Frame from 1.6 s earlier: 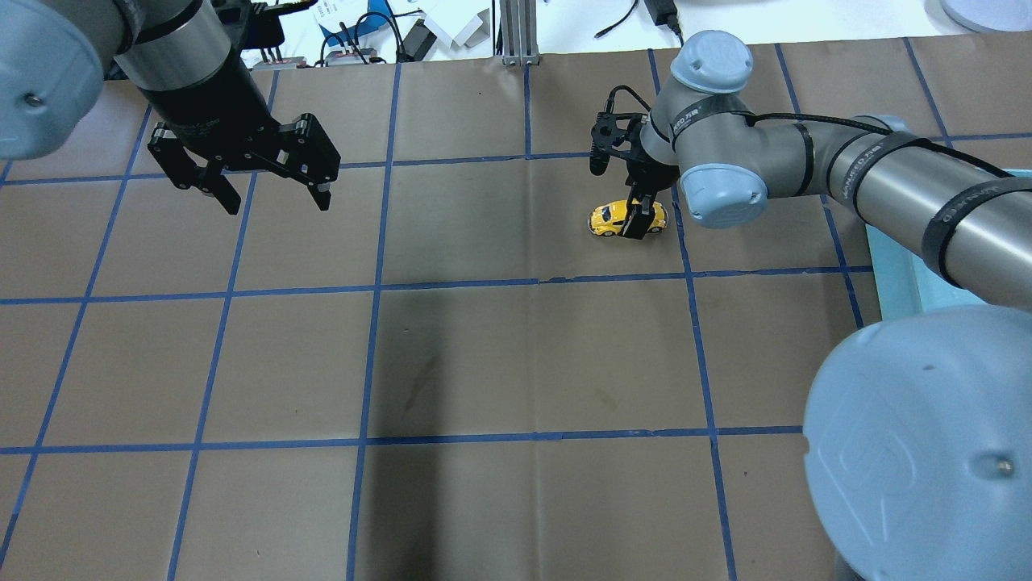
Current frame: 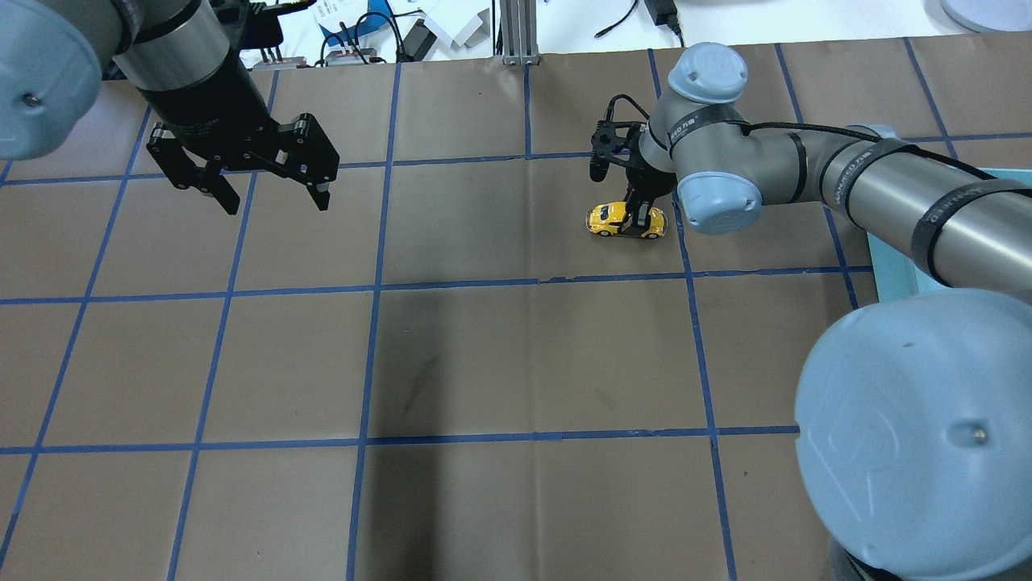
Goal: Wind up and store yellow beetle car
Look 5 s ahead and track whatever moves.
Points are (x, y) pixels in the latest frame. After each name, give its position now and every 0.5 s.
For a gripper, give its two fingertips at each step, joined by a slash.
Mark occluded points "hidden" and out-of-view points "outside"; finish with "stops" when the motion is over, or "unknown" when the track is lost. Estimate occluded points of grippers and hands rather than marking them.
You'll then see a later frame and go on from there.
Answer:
yellow toy beetle car: (626, 221) (657, 179) (778, 155) (900, 176) (956, 236) (995, 294) (994, 310) (989, 314) (981, 319) stops
robot's left gripper: (238, 206)/(320, 202) (236, 206)/(318, 202) (235, 206)/(318, 201) (234, 205)/(317, 201) (234, 205)/(317, 201) (234, 205)/(317, 201) (234, 206)/(317, 201) (235, 202)/(318, 197) (235, 175)/(317, 171) stops
robot's right gripper: (625, 228)/(628, 205) (648, 187)/(659, 163) (772, 158)/(792, 139) (888, 170)/(920, 160) (988, 251)/(1025, 253) (977, 283)/(1013, 285) (980, 302)/(1015, 306) (979, 302)/(1015, 307) (989, 271)/outside (975, 213)/outside (884, 161)/(971, 172)

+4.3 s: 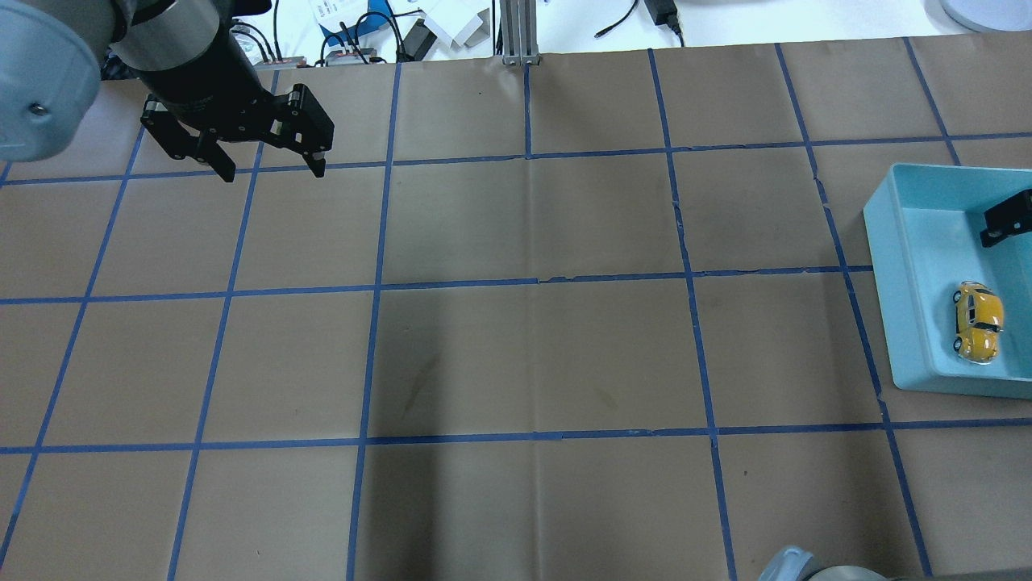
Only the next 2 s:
robot's right gripper: (988, 241)/outside (939, 180)/(1022, 187) (828, 156)/(918, 168) (788, 168)/(881, 179) (756, 185)/(848, 192)

